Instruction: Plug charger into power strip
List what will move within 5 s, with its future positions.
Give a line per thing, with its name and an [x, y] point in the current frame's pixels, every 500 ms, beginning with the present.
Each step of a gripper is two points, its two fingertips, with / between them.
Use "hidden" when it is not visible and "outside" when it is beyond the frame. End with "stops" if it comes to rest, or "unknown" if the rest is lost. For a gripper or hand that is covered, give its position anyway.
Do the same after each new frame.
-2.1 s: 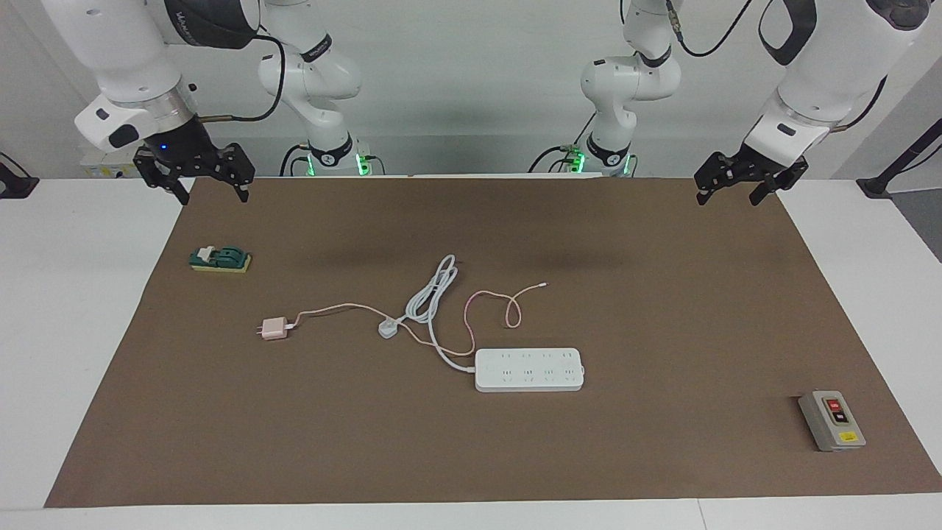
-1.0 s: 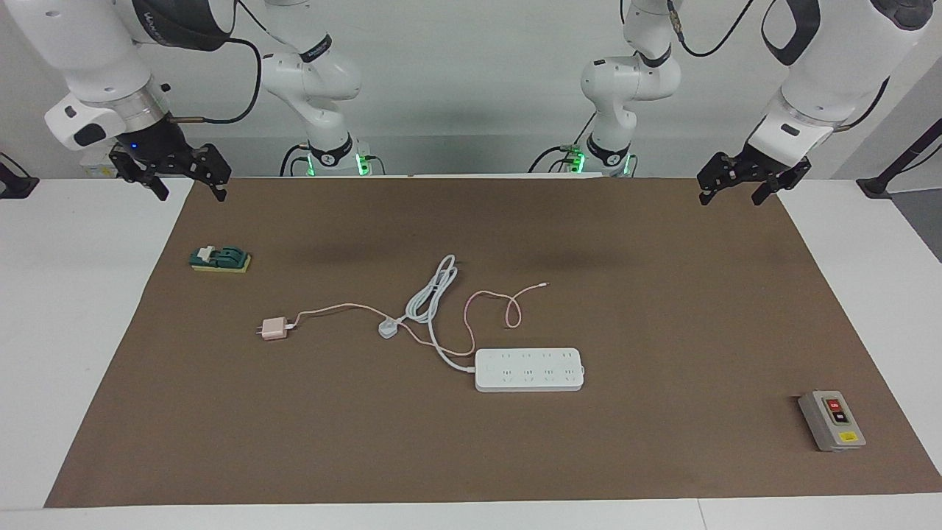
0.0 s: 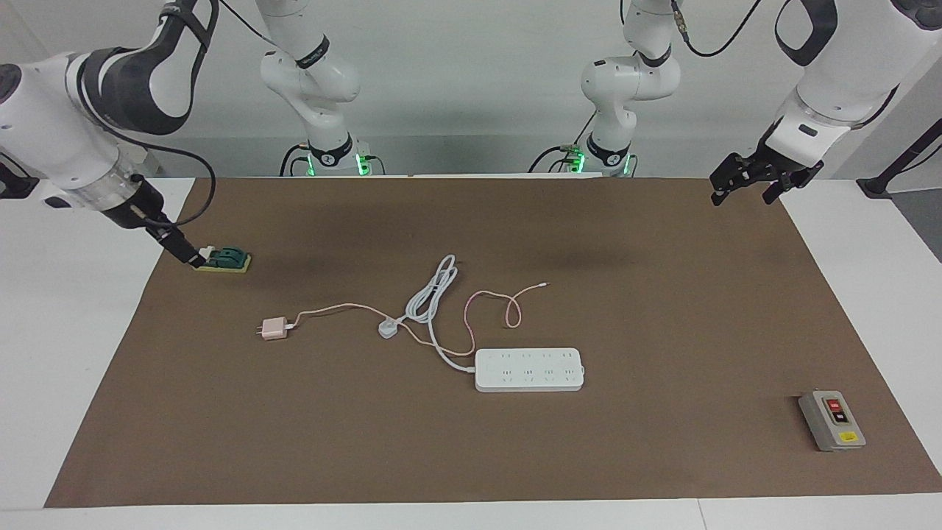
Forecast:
pink charger with cable: [274, 328] [274, 328] [274, 328] [274, 328] [274, 328] [274, 328] [274, 328] [275, 327] [287, 331] [300, 324] [337, 287]
robot's left gripper: [718, 200]/[765, 199] [718, 200]/[765, 199] [717, 200]/[765, 199] [717, 200]/[765, 199] [717, 200]/[765, 199] [717, 200]/[765, 199] [717, 200]/[765, 199] [717, 200]/[765, 199] [717, 200]/[765, 199] [716, 200]/[763, 199] [692, 197]/[737, 201]
robot's right gripper: [177, 238]/[200, 263] [211, 275]/[213, 309] [240, 297]/[238, 332] [254, 313]/[248, 349] [263, 314]/[260, 350] [268, 312]/[265, 348] [270, 313]/[268, 347] [272, 322]/[271, 340] [284, 326]/[284, 344] [297, 320]/[297, 339] [321, 280]/[321, 299]

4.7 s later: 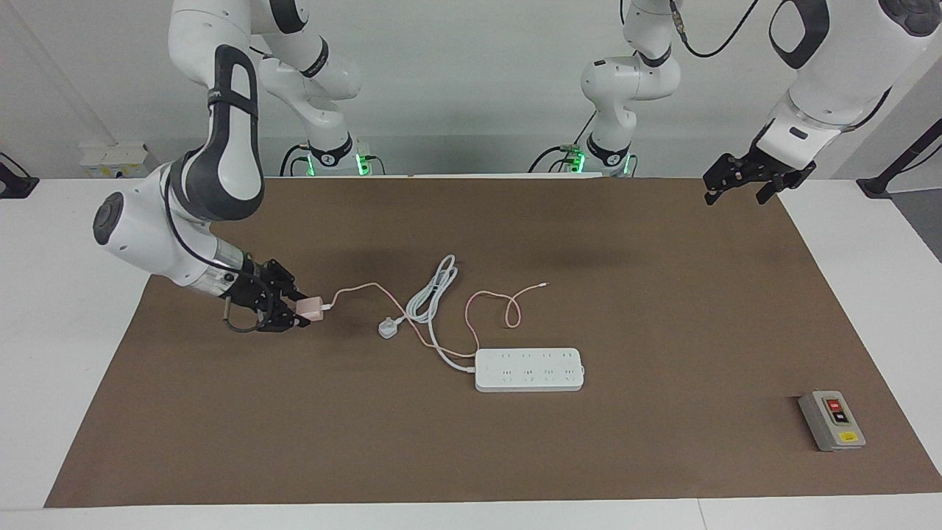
pink charger with cable: [309, 308] [359, 271] [415, 243] [464, 231] [490, 225] [491, 227] [492, 229] [492, 230] [492, 231] [494, 231] [504, 231]
robot's left gripper: [711, 200]/[758, 199] [678, 194]/[715, 203] [653, 208]/[664, 228] [591, 211]/[585, 240] [537, 227]/[532, 256] [518, 210]/[510, 241] [506, 213]/[504, 243] [497, 215]/[498, 239] [489, 221]/[492, 236] [489, 222]/[492, 233] [506, 223]/[509, 232]
robot's right gripper: [307, 303]/[307, 323] [343, 265]/[344, 285] [408, 235]/[410, 255] [468, 225]/[470, 244] [482, 221]/[486, 239] [484, 224]/[487, 242] [484, 225]/[487, 244] [482, 226]/[485, 245] [482, 226]/[485, 245] [483, 226]/[486, 245] [477, 216]/[481, 253]

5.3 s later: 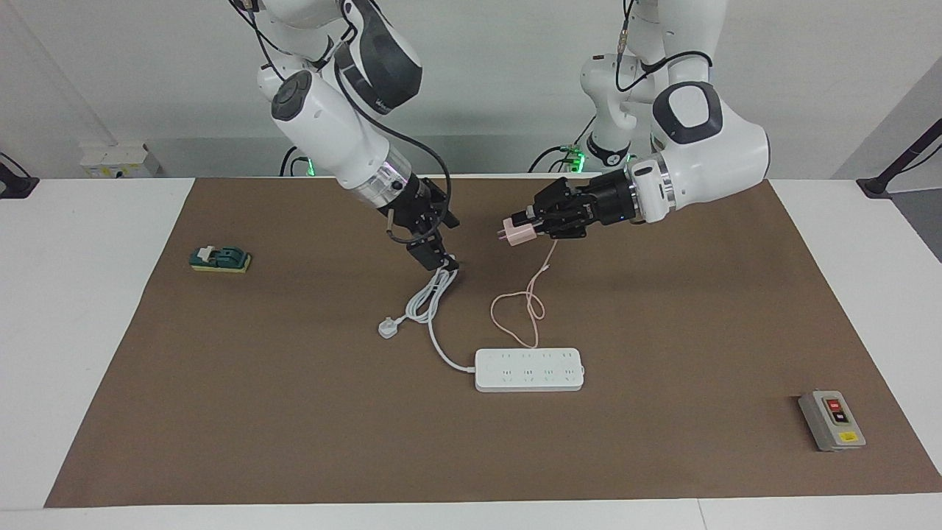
pink charger with cable: [518, 231] [550, 255] [543, 252] [547, 253] [567, 267] [596, 298] [595, 319] [585, 333] [581, 337] [576, 339] [571, 342]
robot's left gripper: [518, 221]/[523, 230] [546, 248]/[557, 255] [537, 245]/[549, 251] [541, 246]/[555, 252] [560, 257]/[572, 267] [596, 292]/[607, 303] [595, 316]/[605, 327] [584, 329]/[593, 341] [584, 329]/[592, 341] [571, 333]/[578, 344] [574, 336]/[581, 348]
robot's right gripper: [454, 227]/[453, 267] [390, 248]/[391, 286] [319, 259]/[335, 291] [279, 256]/[308, 281] [246, 246]/[289, 261] [226, 237]/[277, 242] [224, 212]/[276, 212] [216, 197]/[269, 196] [204, 196]/[256, 197] stops

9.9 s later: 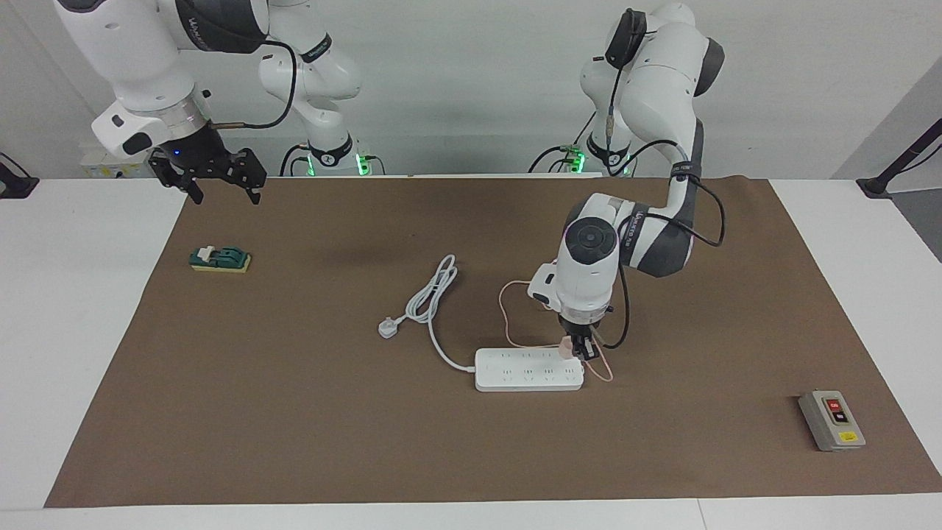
robot's left gripper: [572, 340]/[578, 352] [572, 341]/[577, 354] [572, 342]/[576, 355] [572, 343]/[576, 356] [572, 343]/[575, 357] [571, 343]/[575, 357] [571, 343]/[575, 357] [554, 327]/[564, 363] [549, 316]/[561, 355] [543, 278]/[558, 318] [565, 216]/[586, 257]

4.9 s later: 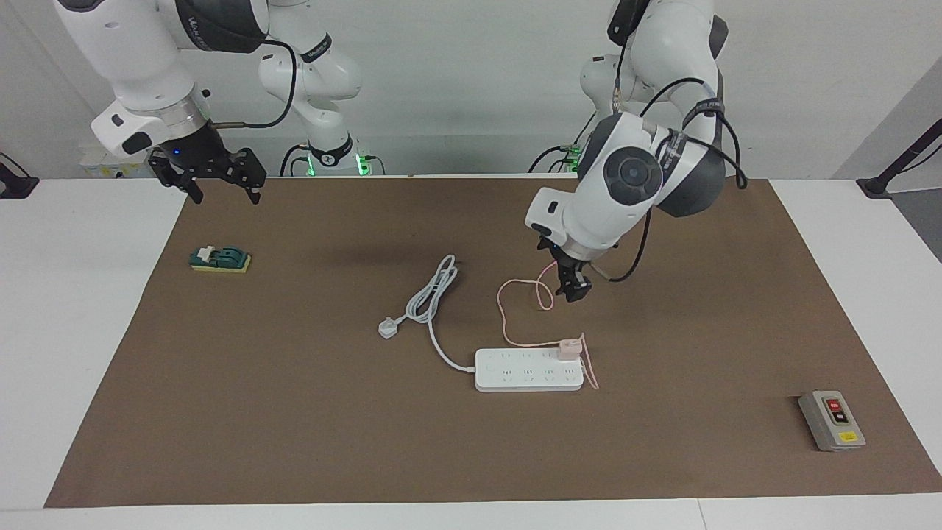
robot's left gripper: [551, 232]/[570, 273] [616, 182]/[643, 223] [688, 137]/[726, 173] [684, 130]/[728, 160] [685, 131]/[731, 158] [693, 152]/[744, 169] [730, 168]/[775, 163] [712, 171]/[759, 167] [718, 196]/[764, 192] stops

